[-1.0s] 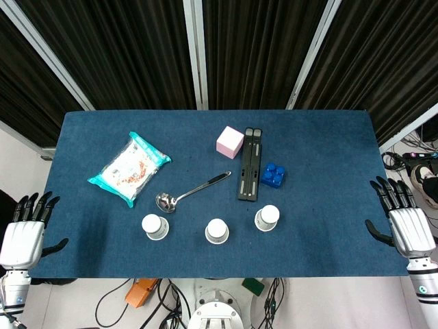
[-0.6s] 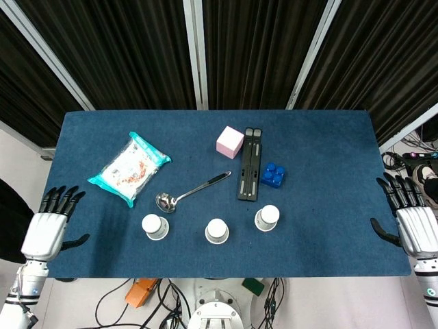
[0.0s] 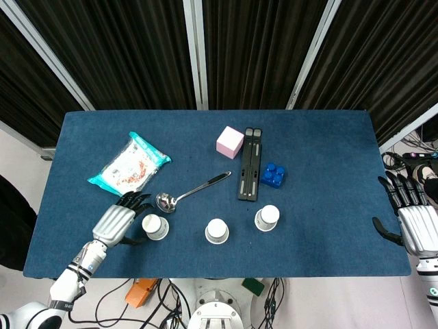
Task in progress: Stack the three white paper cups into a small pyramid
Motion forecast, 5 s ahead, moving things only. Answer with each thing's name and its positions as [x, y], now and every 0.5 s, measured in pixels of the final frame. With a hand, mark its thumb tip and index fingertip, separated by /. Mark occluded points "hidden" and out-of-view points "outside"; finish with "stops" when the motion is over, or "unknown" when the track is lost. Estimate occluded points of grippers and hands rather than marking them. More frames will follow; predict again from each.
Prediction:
white paper cup: [155, 227] [155, 227] [166, 228] [183, 231] [194, 230] [197, 230] stops
white paper cup: [267, 218] [267, 218] [267, 218] [267, 218] [267, 218] [267, 218] [267, 218] [267, 218] [266, 218] [254, 214] [219, 221]
left robot hand: [145, 240]/[152, 206] [148, 236]/[153, 209] [159, 237]/[164, 209] [177, 239]/[181, 213] [188, 239]/[192, 213] [188, 239]/[196, 210] [168, 233]/[177, 200] [142, 225]/[146, 192] [134, 225]/[136, 192] [120, 224]/[120, 190] [115, 226]/[114, 192]
right robot hand: [374, 218]/[378, 177] [372, 218]/[378, 177] [374, 219]/[380, 179] [376, 219]/[381, 179] [380, 220]/[386, 180] [372, 221]/[377, 180] [335, 225]/[328, 185] [293, 228]/[278, 194] [276, 226]/[264, 200] [261, 222]/[248, 197] [226, 228]/[207, 205]

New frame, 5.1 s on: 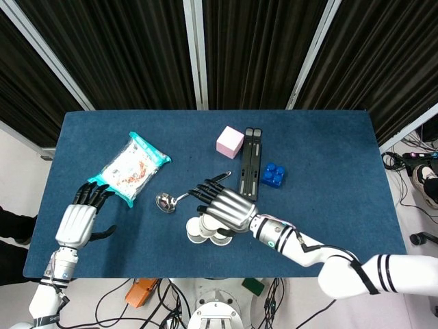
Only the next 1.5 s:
left robot hand: [115, 226]/[114, 193] [114, 226]/[112, 193] [112, 224]/[110, 191] [76, 215]/[69, 180]
right robot hand: [218, 230]/[198, 208] [211, 234]/[190, 212] [213, 234]/[184, 208] [292, 201]/[279, 162]

